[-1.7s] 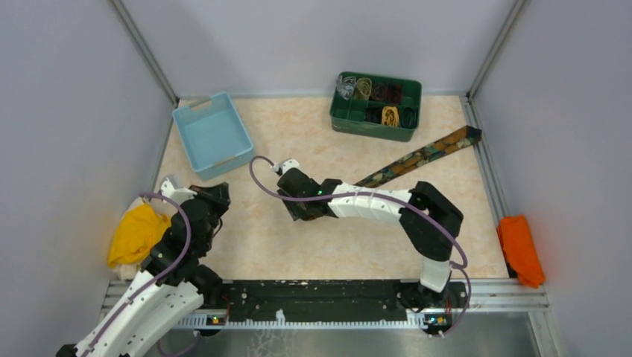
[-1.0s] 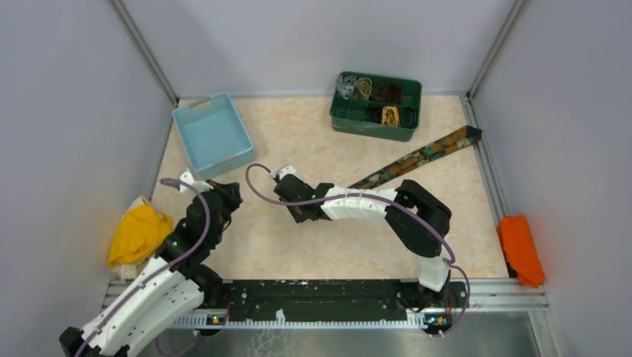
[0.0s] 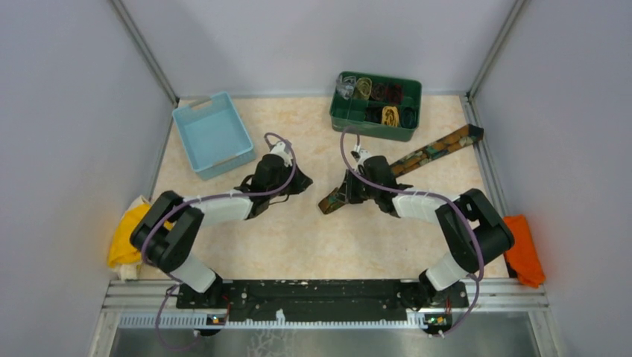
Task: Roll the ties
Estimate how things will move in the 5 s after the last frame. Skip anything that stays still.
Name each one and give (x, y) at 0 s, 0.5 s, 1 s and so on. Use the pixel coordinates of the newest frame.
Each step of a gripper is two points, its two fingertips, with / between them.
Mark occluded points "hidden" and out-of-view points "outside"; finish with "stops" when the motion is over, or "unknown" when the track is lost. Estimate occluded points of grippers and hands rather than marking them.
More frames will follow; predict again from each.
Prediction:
robot's left gripper: (311, 180)/(311, 180) (328, 187)/(328, 187) (331, 202)/(331, 202) (329, 205)/(329, 205) (330, 206)/(330, 206) (326, 177)/(326, 177) (326, 179)/(326, 179) (328, 187)/(328, 187) (294, 175)/(294, 175) (256, 168)/(256, 168) (250, 171)/(250, 171)
robot's right gripper: (334, 196)/(336, 196) (339, 199)/(346, 198) (342, 196)/(347, 195) (341, 197)/(349, 196) (341, 188)/(348, 187) (340, 193)/(341, 193) (336, 208)/(336, 208) (331, 202)/(331, 202) (329, 203)/(335, 200) (320, 198)/(335, 189) (320, 198)/(335, 190)

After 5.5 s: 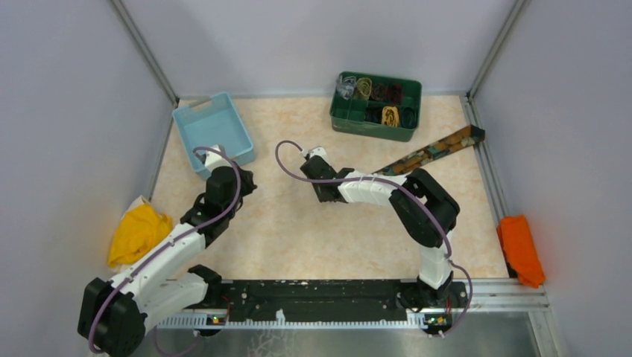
brown and green patterned tie: (413, 161) (391, 170) (373, 178) (377, 178) stops
robot's left gripper: (250, 172)/(250, 172) (248, 172)/(248, 172) (256, 176)/(256, 176) (270, 173)/(270, 173) (290, 172)/(290, 172) (298, 176)/(298, 176) (302, 180)/(302, 180) (307, 196)/(307, 196) (313, 203)/(313, 203) (314, 213)/(314, 213) (315, 211)/(315, 211)
robot's right gripper: (324, 194)/(328, 192) (295, 202)/(298, 202) (292, 216)/(295, 217) (305, 214)/(307, 215) (318, 211)/(320, 212) (324, 209)/(331, 212) (326, 210)/(331, 210) (328, 203)/(333, 202) (331, 232)/(332, 232) (319, 233)/(319, 233) (317, 232)/(317, 232)

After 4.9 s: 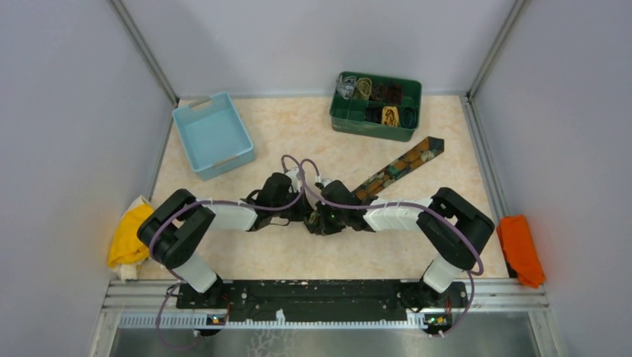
brown and green patterned tie: (379, 178) (379, 178) (379, 178) (379, 178) (379, 178) (384, 178) (380, 182) (373, 188) (367, 193) (370, 192) (373, 190)
robot's left gripper: (316, 215)/(316, 215) (279, 194)/(279, 194) (252, 191)/(252, 191) (250, 192)/(250, 192) (237, 198)/(237, 198) (235, 196)/(235, 196) (236, 190)/(236, 190) (246, 179)/(246, 179) (262, 172)/(262, 172) (271, 168)/(271, 168) (276, 169)/(276, 169)
robot's right gripper: (316, 232)/(317, 232) (326, 228)/(331, 225) (306, 226)/(319, 213) (307, 226)/(323, 211) (300, 230)/(316, 215) (313, 223)/(321, 216) (301, 225)/(305, 223) (298, 231)/(301, 230) (309, 229)/(311, 230) (320, 223)/(322, 224) (330, 220)/(332, 221)

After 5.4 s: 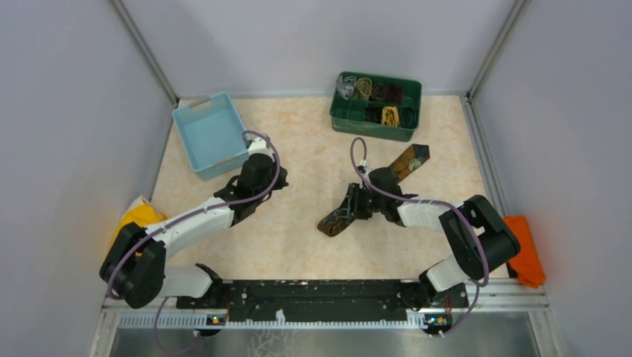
brown and green patterned tie: (375, 188) (378, 188) (378, 188) (378, 188) (377, 187) (376, 187) (376, 187) (376, 187) (376, 187) (379, 186) (361, 194)
robot's left gripper: (286, 171)/(286, 171) (297, 175)/(297, 175) (316, 198)/(316, 198) (329, 211)/(329, 211) (335, 215)/(335, 215) (331, 211)/(331, 211) (287, 179)/(287, 179) (247, 186)/(247, 186) (247, 187)/(247, 187) (250, 185)/(250, 185) (243, 177)/(243, 177)
robot's right gripper: (336, 214)/(342, 215) (342, 216)/(350, 215) (346, 204)/(355, 203) (355, 224)/(356, 224) (345, 232)/(345, 232) (336, 227)/(337, 227) (343, 215)/(351, 211) (315, 227)/(332, 210) (320, 228)/(338, 209) (333, 218)/(345, 209) (309, 217)/(317, 212)

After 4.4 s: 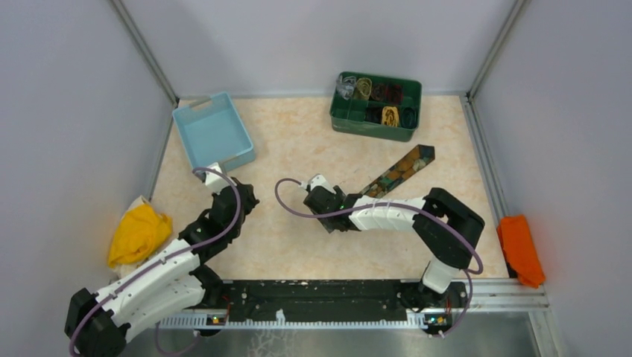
brown and green patterned tie: (381, 185) (364, 193) (354, 198) (362, 198) (373, 196) (365, 199) (356, 202) (357, 202) (361, 199) stops
robot's left gripper: (250, 185)/(250, 185) (244, 178)/(244, 178) (253, 176)/(253, 176) (270, 173)/(270, 173) (279, 170)/(279, 170) (279, 164)/(279, 164) (278, 164)/(278, 164) (282, 167)/(282, 167) (284, 169)/(284, 169) (301, 167)/(301, 167) (322, 184)/(322, 184)
robot's right gripper: (333, 220)/(346, 209) (314, 217)/(323, 212) (299, 224)/(306, 223) (313, 220)/(319, 221) (330, 211)/(333, 212) (315, 218)/(318, 219) (311, 217)/(314, 219) (322, 216)/(325, 218) (325, 209)/(336, 209) (338, 203)/(352, 201) (346, 233)/(346, 233)

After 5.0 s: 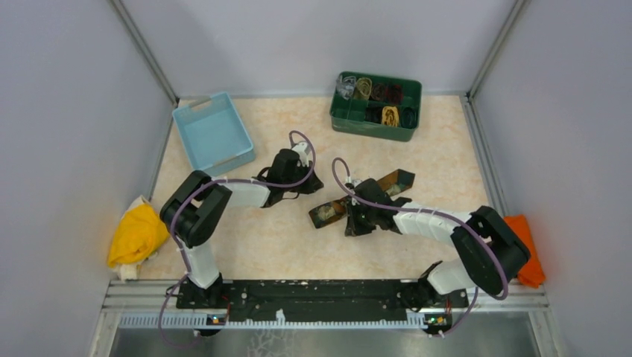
brown and green patterned tie: (361, 198) (358, 195) (353, 192) (347, 188) (341, 184) (340, 184) (340, 184) (340, 184) (344, 182) (340, 183) (316, 193)
robot's left gripper: (322, 184)/(322, 184) (321, 193)/(321, 193) (301, 191)/(301, 191) (314, 178)/(314, 178) (323, 193)/(323, 193) (292, 177)/(292, 177) (255, 174)/(255, 174) (247, 179)/(247, 179) (245, 179)/(245, 179) (238, 179)/(238, 179) (224, 177)/(224, 177)
robot's right gripper: (346, 233)/(346, 233) (328, 217)/(329, 217) (320, 219)/(320, 219) (347, 212)/(348, 212) (345, 192)/(345, 192) (350, 207)/(359, 204) (313, 220)/(330, 202) (303, 225)/(316, 204) (308, 221)/(318, 204) (307, 210)/(313, 203) (273, 216)/(279, 212)

